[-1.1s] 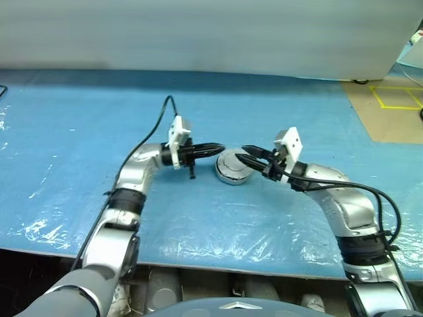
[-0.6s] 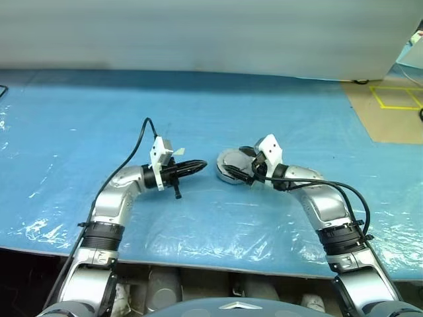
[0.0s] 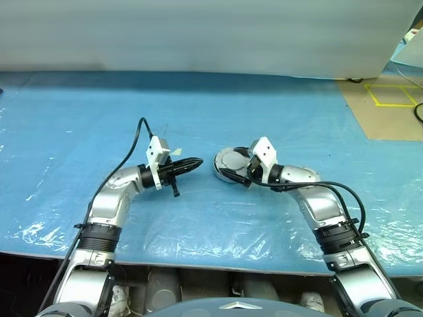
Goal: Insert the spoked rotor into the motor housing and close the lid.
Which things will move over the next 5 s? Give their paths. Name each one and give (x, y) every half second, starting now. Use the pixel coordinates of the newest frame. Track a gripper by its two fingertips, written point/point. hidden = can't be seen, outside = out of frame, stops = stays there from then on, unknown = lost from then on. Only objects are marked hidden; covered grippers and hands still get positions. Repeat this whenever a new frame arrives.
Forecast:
round silver motor housing: (231, 165) (230, 165) (229, 167) (230, 172) (229, 175) (228, 179) (229, 180) (230, 180) (229, 181) (223, 180) (223, 162)
left gripper: (203, 160)/(202, 162) (200, 161)/(199, 164) (197, 166)/(196, 169) (203, 169)/(201, 172) (208, 172)/(207, 175) (214, 175)/(213, 178) (217, 177)/(216, 179) (217, 177)/(216, 179) (217, 174)/(215, 176) (212, 164)/(210, 167) (212, 148)/(209, 153)
right gripper: (219, 170)/(234, 149) (220, 167)/(232, 151) (219, 170)/(230, 153) (221, 174)/(230, 157) (220, 179)/(229, 160) (219, 183)/(228, 163) (218, 183)/(229, 163) (222, 178)/(233, 164) (233, 180)/(237, 183) (234, 177)/(237, 181) (236, 157)/(237, 163)

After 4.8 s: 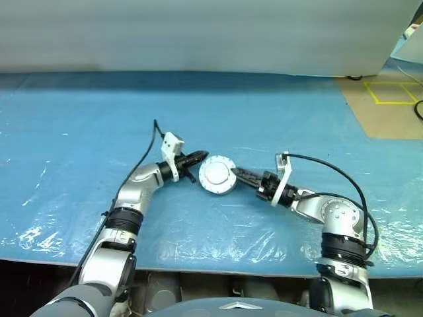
round silver motor housing: (218, 175) (229, 141) (225, 139) (224, 139) (225, 140) (227, 139) (227, 138) (226, 138) (225, 137) (225, 135) (200, 131)
left gripper: (208, 153)/(206, 157) (217, 142)/(213, 147) (216, 138)/(213, 144) (214, 137)/(212, 143) (217, 142)/(214, 147) (219, 142)/(216, 147) (223, 141)/(219, 147) (227, 140)/(223, 146) (231, 138)/(227, 145) (231, 134)/(227, 141) (206, 127)/(203, 134)
right gripper: (231, 169)/(234, 174) (243, 139)/(243, 147) (238, 142)/(238, 150) (236, 144)/(237, 152) (237, 145)/(238, 153) (239, 146)/(240, 154) (237, 147)/(238, 155) (235, 149)/(235, 157) (232, 150)/(232, 158) (232, 147)/(232, 156) (236, 136)/(231, 144)

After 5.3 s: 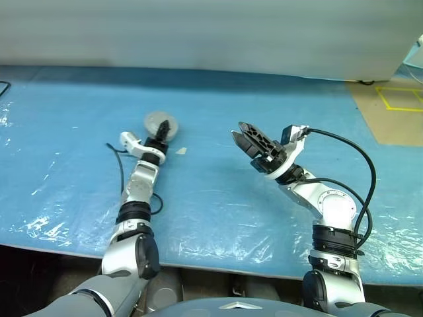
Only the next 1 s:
round silver motor housing: (161, 127) (134, 132) (127, 135)
left gripper: (167, 120)/(165, 128) (119, 125)/(122, 134) (96, 127)/(103, 138)
right gripper: (239, 123)/(231, 131) (235, 127)/(229, 134) (233, 129)/(229, 136)

